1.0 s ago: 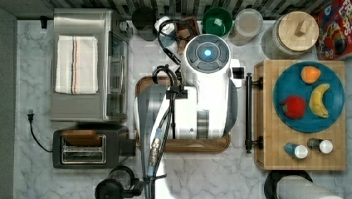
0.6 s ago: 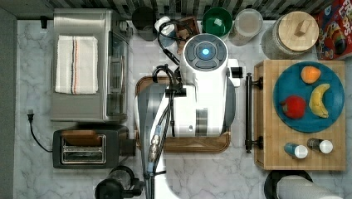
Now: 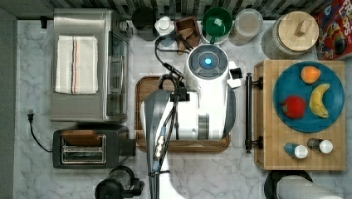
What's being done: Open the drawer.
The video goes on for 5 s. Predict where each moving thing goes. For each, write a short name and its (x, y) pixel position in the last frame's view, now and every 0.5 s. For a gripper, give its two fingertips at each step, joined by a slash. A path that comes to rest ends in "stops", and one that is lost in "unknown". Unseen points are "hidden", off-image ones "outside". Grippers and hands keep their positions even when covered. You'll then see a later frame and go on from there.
wooden drawer with black handle: (294, 114) (294, 114) (294, 114) (294, 114) (294, 114) (294, 114) (294, 114) (293, 114) (293, 114) (285, 114) (268, 114)
gripper: (212, 103)/(188, 89) (224, 109)/(198, 103) (250, 111)/(224, 105) (269, 110)/(243, 103) (266, 103)/(240, 98) (260, 105)/(236, 102) (257, 116)/(234, 114) (255, 115)/(233, 112) (252, 116)/(230, 113) (245, 116)/(224, 110) (227, 113)/(206, 107)

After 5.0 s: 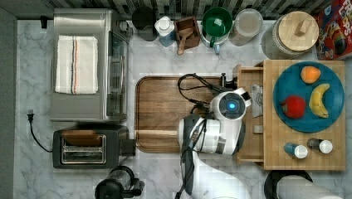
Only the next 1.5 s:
wooden drawer with black handle: (268, 114) (248, 114) (240, 114) (236, 114)
gripper: (227, 113)/(206, 107) (206, 112)/(185, 108) (195, 112)/(174, 108) (195, 112)/(174, 107)

